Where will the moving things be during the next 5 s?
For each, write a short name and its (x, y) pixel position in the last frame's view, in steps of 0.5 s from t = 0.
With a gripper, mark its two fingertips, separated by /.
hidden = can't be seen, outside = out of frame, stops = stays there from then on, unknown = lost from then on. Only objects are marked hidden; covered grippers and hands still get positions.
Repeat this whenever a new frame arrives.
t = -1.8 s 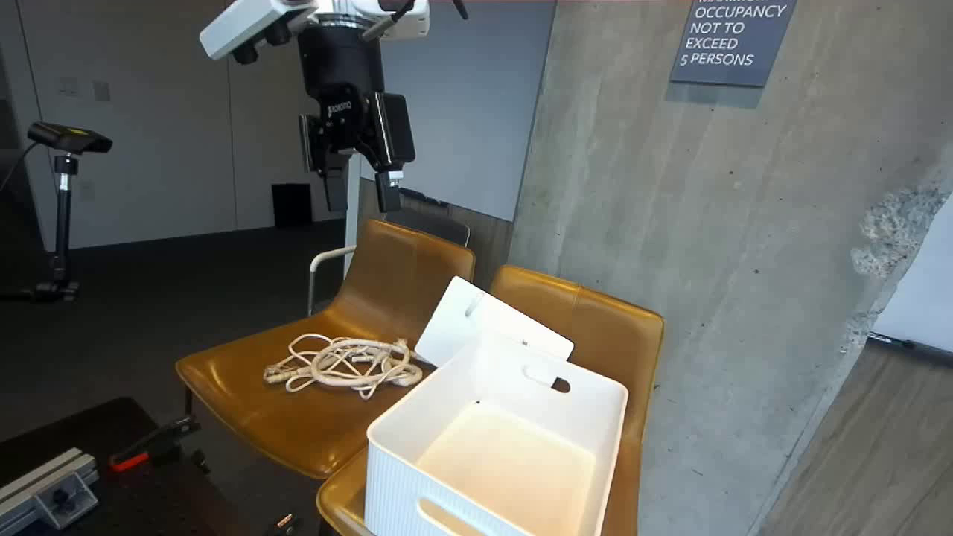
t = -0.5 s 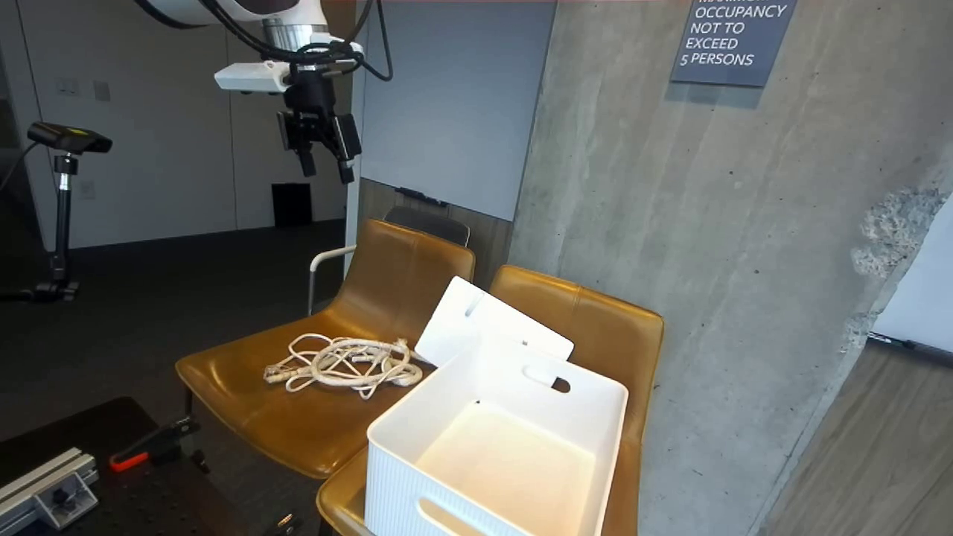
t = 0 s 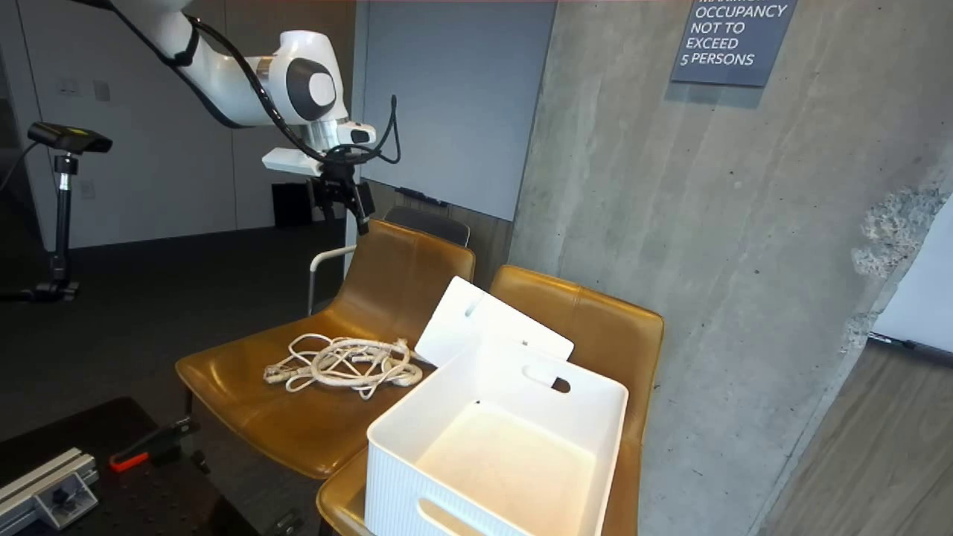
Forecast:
white rope bundle: (345, 365) (345, 365) (345, 365) (345, 365) (347, 364) (354, 353) (372, 301) (409, 238) (472, 170) (527, 175) (581, 180)
short thick rope piece: (362, 362) (362, 362) (362, 362) (362, 362) (363, 361) (365, 351) (368, 302) (391, 247) (444, 185) (493, 191) (543, 198)
short thin rope piece: (354, 369) (354, 369) (354, 369) (354, 369) (356, 369) (360, 358) (374, 310) (410, 249) (469, 194) (521, 203) (572, 212)
gripper: (365, 229)/(335, 223) (369, 296)/(343, 288) (366, 333)/(343, 322) (362, 361)/(342, 348) (357, 365)/(348, 359) (358, 347)/(355, 345) (380, 270)/(376, 269) (424, 182)/(420, 182) (488, 115)/(483, 117) (565, 97)/(559, 99) (617, 107)/(610, 110)

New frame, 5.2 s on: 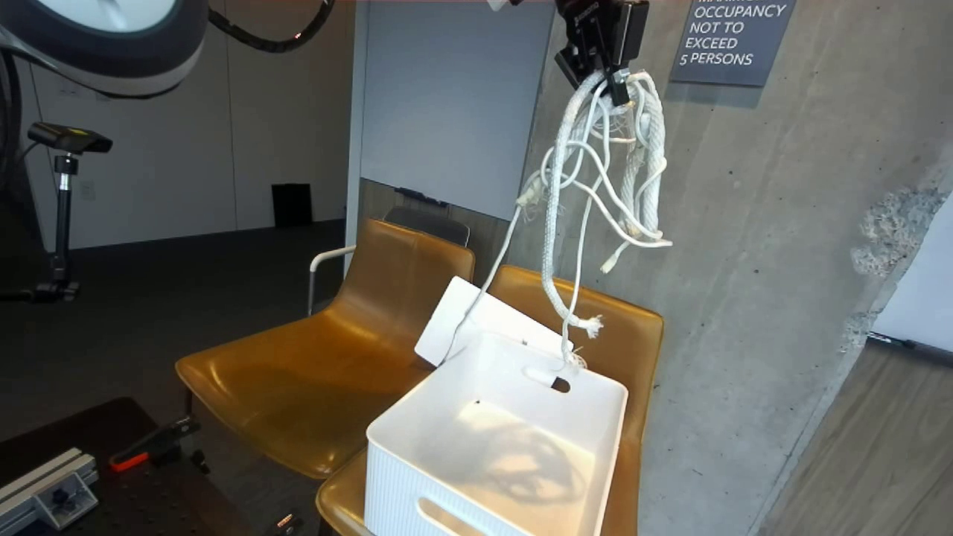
white rope bundle: (603, 182) (609, 182) (616, 182) (635, 173) (655, 162) (642, 165) (597, 188) (578, 221) (570, 249) (557, 291) (542, 327)
short thick rope piece: (563, 201) (568, 202) (574, 202) (592, 194) (612, 184) (603, 186) (565, 202) (552, 233) (551, 258) (545, 295) (540, 328)
short thin rope piece: (593, 216) (598, 216) (602, 216) (620, 209) (641, 202) (632, 204) (589, 221) (574, 248) (568, 273) (557, 312) (548, 346)
gripper: (624, 103)/(617, 107) (629, 117)/(621, 120) (640, 106)/(632, 109) (661, 90)/(652, 94) (684, 75)/(674, 80) (674, 76)/(664, 80) (626, 108)/(618, 111) (611, 153)/(603, 154) (608, 173)/(599, 174) (587, 220)/(578, 220) (574, 261)/(565, 260)

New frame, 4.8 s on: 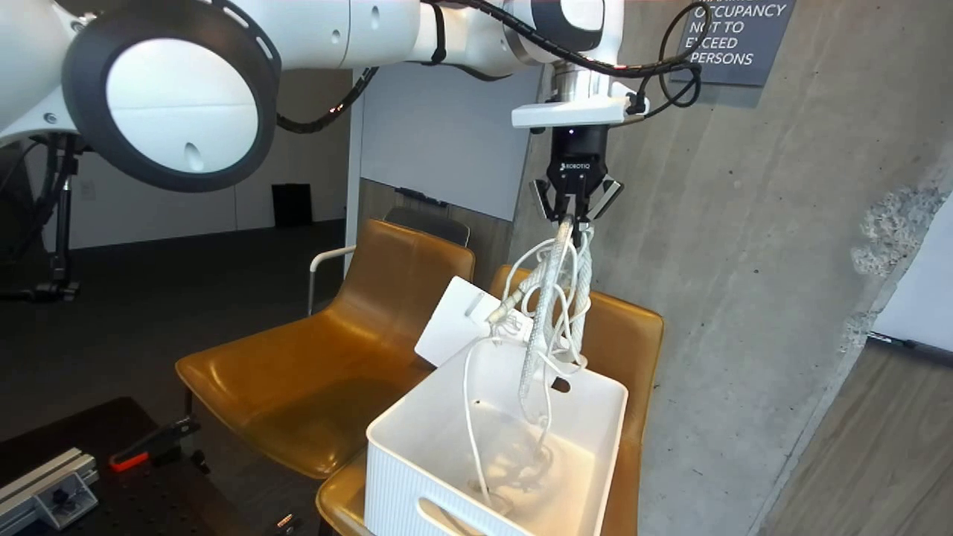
white rope bundle: (543, 322) (539, 334) (515, 339) (522, 339) (501, 424) (490, 467) stops
short thick rope piece: (541, 323) (538, 334) (512, 339) (519, 342) (537, 422) (545, 462) stops
short thin rope piece: (549, 342) (546, 352) (519, 357) (526, 360) (493, 442) (475, 482) stops
gripper: (577, 248)/(568, 247) (571, 263)/(562, 262) (544, 265)/(535, 264) (551, 267)/(541, 266) (587, 262)/(554, 261) (592, 225)/(536, 226) (545, 190)/(496, 196) (518, 175)/(487, 188) (488, 182)/(472, 202) (480, 212)/(467, 229) (479, 216)/(466, 233)

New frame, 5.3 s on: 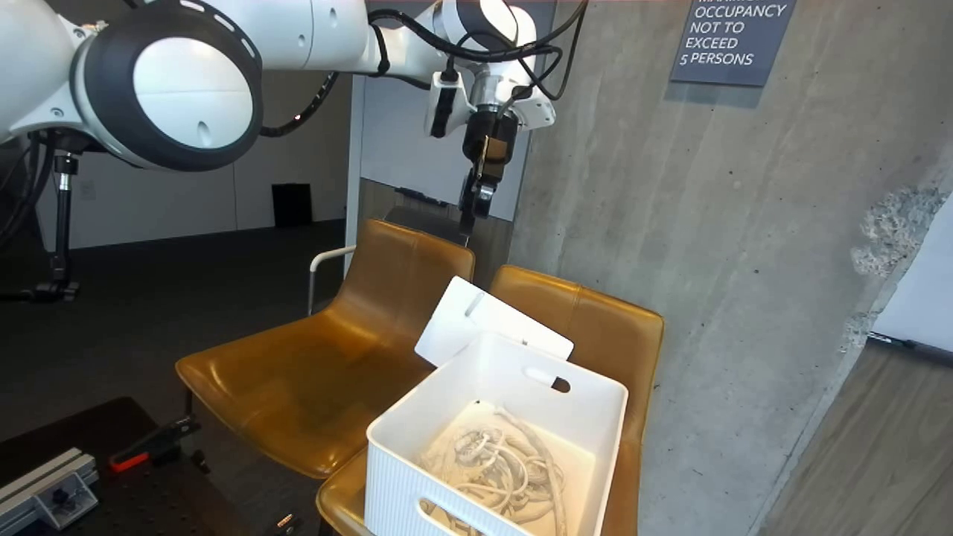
gripper: (479, 217)/(466, 234) (524, 271)/(515, 277) (553, 360)/(551, 356) (534, 409)/(534, 402) (529, 452)/(532, 443) (536, 446)/(542, 436) (520, 447)/(523, 441) (543, 444)/(531, 468) (600, 369)/(558, 428) (555, 359)/(516, 421) (564, 362)/(550, 410)

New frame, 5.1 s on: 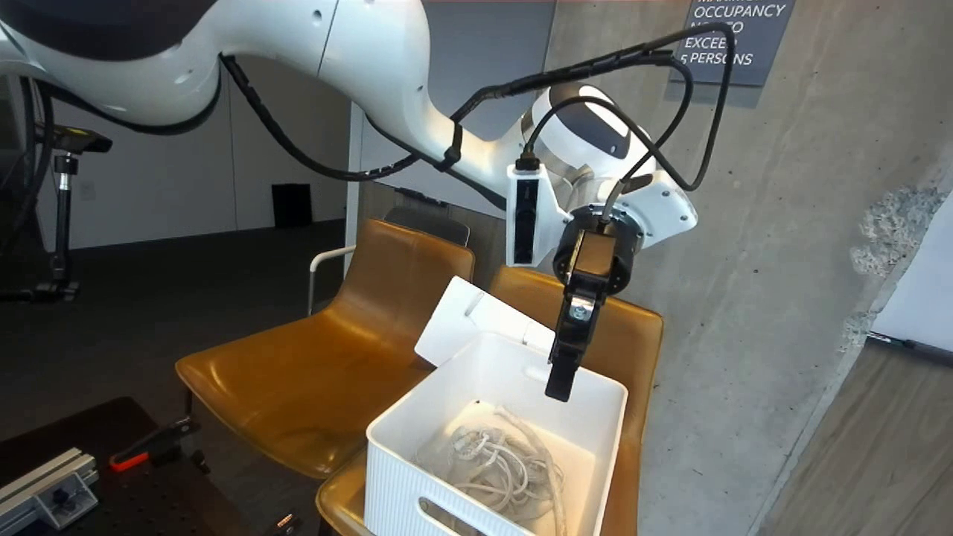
white rope bundle: (490, 467) (490, 467) (490, 467) (490, 467) (490, 467) (491, 469) (492, 470) (492, 468) (489, 442) (485, 368) (453, 274)
gripper: (571, 349)/(558, 397) (523, 322)/(527, 334) (535, 365)/(542, 352) (500, 427)/(510, 406) (492, 445)/(501, 421) (503, 484)/(510, 458) (504, 496)/(507, 477) (506, 487)/(507, 482) (510, 434)/(510, 432) (502, 341)/(501, 340) (452, 231)/(452, 231)

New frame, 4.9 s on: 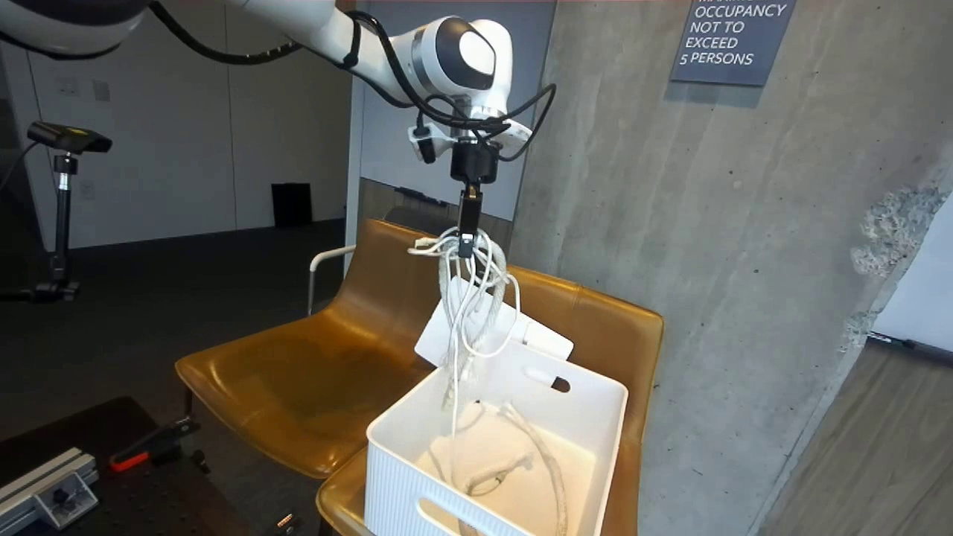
white rope bundle: (472, 293) (397, 224) (292, 191) (281, 197) (328, 214) (373, 257) (362, 278) (351, 331) (341, 383) stops
gripper: (467, 259)/(467, 258) (394, 174)/(394, 174) (284, 141)/(284, 142) (251, 149)/(252, 149) (324, 169)/(325, 170) (369, 206)/(371, 208) (362, 228)/(364, 229) (359, 226)/(362, 228) (365, 218)/(373, 221) (381, 235)/(386, 230) (381, 240)/(386, 235)

